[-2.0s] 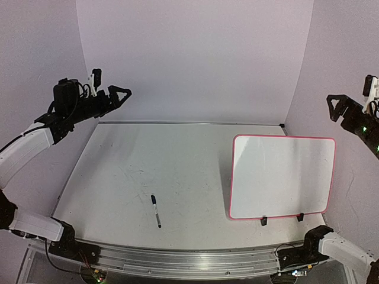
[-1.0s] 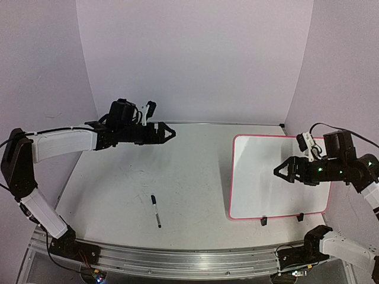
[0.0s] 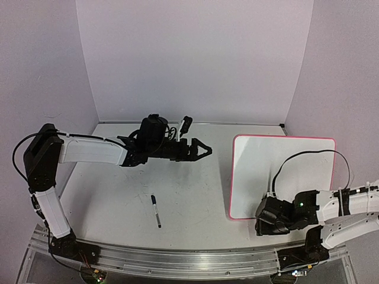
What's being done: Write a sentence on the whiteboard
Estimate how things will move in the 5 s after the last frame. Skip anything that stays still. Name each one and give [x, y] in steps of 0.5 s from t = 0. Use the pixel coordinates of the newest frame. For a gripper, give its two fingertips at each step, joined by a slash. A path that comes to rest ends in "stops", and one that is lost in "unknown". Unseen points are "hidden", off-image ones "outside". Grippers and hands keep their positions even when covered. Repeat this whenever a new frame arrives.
pink-framed whiteboard: [282, 177] [282, 177] [281, 177] [276, 175] [241, 166] [201, 157] stops
dark marker cap: [153, 199] [153, 199] [153, 199] [153, 199] [153, 199] [153, 199] [153, 199] [153, 199] hidden hidden [143, 202]
robot's left gripper: [197, 153]/[211, 151] [203, 150]/[214, 148] [201, 152]/[213, 151] [196, 150]/[208, 148] [184, 151]/[196, 149] [138, 137]/[156, 132] [116, 154]/[136, 148] [116, 186]/[131, 180] [113, 182]/[128, 175] [110, 176]/[124, 168] [104, 172]/[123, 162]
robot's right gripper: [256, 227]/[271, 227] [252, 222]/[266, 222] [255, 222]/[260, 222] [252, 220]/[255, 220] [220, 212]/[223, 211] [187, 203]/[191, 202] [189, 203]/[192, 202] [185, 204]/[200, 198] [144, 222]/[162, 212] [153, 224]/[161, 219] [163, 221]/[164, 220]

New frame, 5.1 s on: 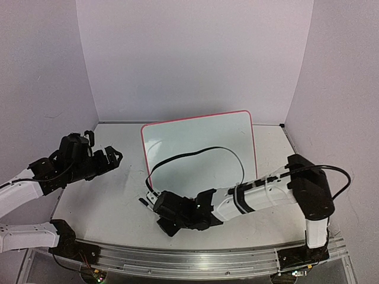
whiteboard marker: [153, 210] [172, 181] [186, 177] [188, 177] [189, 178] [189, 176] [192, 162] [193, 153] [195, 165] [204, 178] [206, 170]
dark marker cap: [143, 202] [160, 173] [173, 169] [175, 169] [175, 170] [175, 168] [177, 154] [178, 146] [166, 141] [133, 121] [116, 167]
robot's left gripper: [102, 166]/[121, 156] [142, 150]/[156, 147] [173, 171]/[179, 169] [177, 171]/[180, 170] [176, 169]/[179, 169] [177, 169]/[178, 169] [180, 140]/[181, 140] [180, 148]/[181, 147] [180, 152]/[181, 152] [132, 111]/[133, 111] [115, 169]/[118, 168]
robot's right gripper: [164, 219]/[165, 218] [182, 191]/[183, 189] [200, 185]/[201, 183] [201, 188]/[202, 186] [201, 188]/[202, 186] [202, 187]/[203, 184] [200, 172]/[218, 160] [196, 162]/[213, 145] [188, 163]/[189, 161] [204, 182]/[205, 181] [205, 176]/[206, 174]

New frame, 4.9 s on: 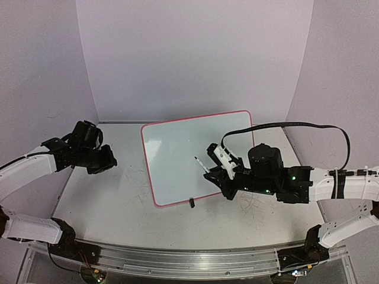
whiteboard marker: [206, 170] [204, 172] [202, 174] [202, 174] [201, 176] [187, 185] [185, 187] [185, 188] [184, 188] [184, 188] [191, 169]
dark marker cap: [115, 164] [120, 183] stops
robot's left gripper: [113, 163]/[115, 162] [119, 183]/[121, 182] [118, 186]/[120, 186] [115, 187]/[122, 187] [106, 163]/[123, 161] [154, 154]/[166, 150] [183, 185]/[188, 183] [185, 188]/[186, 188] [184, 190]/[186, 189] [184, 191]/[185, 191] [182, 171]/[183, 171]
robot's right gripper: [205, 175]/[206, 173] [203, 178]/[204, 176] [201, 180]/[202, 178] [200, 181]/[202, 179] [201, 181]/[202, 179] [190, 191]/[190, 188] [187, 190]/[188, 188] [188, 191]/[189, 189] [188, 192]/[188, 189] [187, 193]/[188, 186] [205, 184]/[222, 160]

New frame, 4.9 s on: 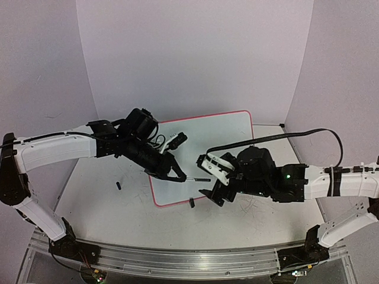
whiteboard marker: [193, 179] [184, 130] [172, 107] [186, 110] [195, 117] [198, 123] [195, 124] [192, 127] stops
robot's left gripper: [183, 179]/[185, 180] [172, 123]/[173, 123] [165, 113]/[166, 114] [172, 106]/[173, 106] [187, 125]/[187, 126] [189, 127]/[189, 127] [181, 126]/[182, 126] [184, 133]/[184, 132] stops
robot's right gripper: [200, 191]/[213, 164] [216, 147]/[235, 141] [213, 118]/[221, 125] [210, 107]/[210, 116] [199, 118]/[197, 123] [196, 121]/[196, 122] [196, 121]/[196, 122] [195, 124]/[195, 124] [193, 125]/[193, 127] [184, 128]/[184, 129] [184, 127]/[184, 128]

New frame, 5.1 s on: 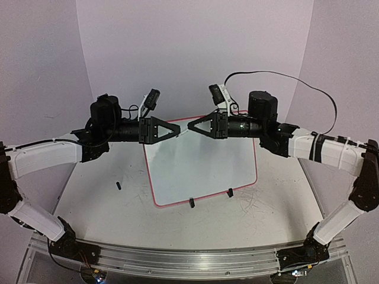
whiteboard marker: [195, 127] [227, 122] [246, 115] [248, 115] [241, 119] [231, 120] [202, 124] [194, 126] [183, 128] [170, 136] [165, 137]
robot's left gripper: [178, 131]/[179, 130] [136, 128]/[151, 121] [125, 148]/[143, 138] [127, 152]/[144, 144] [126, 150]/[139, 146] [139, 150]/[146, 148] [144, 153]/[149, 152] [147, 154]/[150, 154] [148, 154]/[150, 153] stops
robot's right gripper: [190, 125]/[190, 125] [227, 119]/[228, 119] [240, 115]/[242, 114] [242, 115]/[244, 114] [233, 122]/[235, 121] [223, 121]/[225, 120] [194, 127]/[196, 126] [186, 129]/[187, 127] [173, 134]/[174, 132] [158, 141]/[160, 140] [153, 139]/[155, 138]

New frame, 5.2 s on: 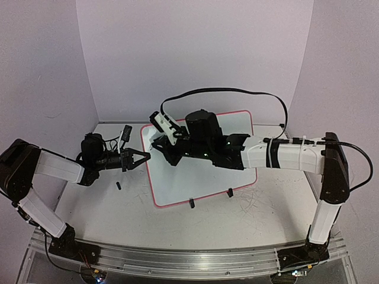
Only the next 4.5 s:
whiteboard marker: [162, 138] [165, 140] [165, 138] [163, 137] [161, 137] [160, 136] [160, 136] [160, 130] stops
robot's right gripper: [154, 144]/[155, 142] [155, 146]/[157, 144] [155, 146]/[157, 144] [154, 143]/[155, 142] [151, 144]/[152, 142] [150, 143]/[151, 141] [150, 142]/[152, 141] [151, 134]/[152, 132] stops

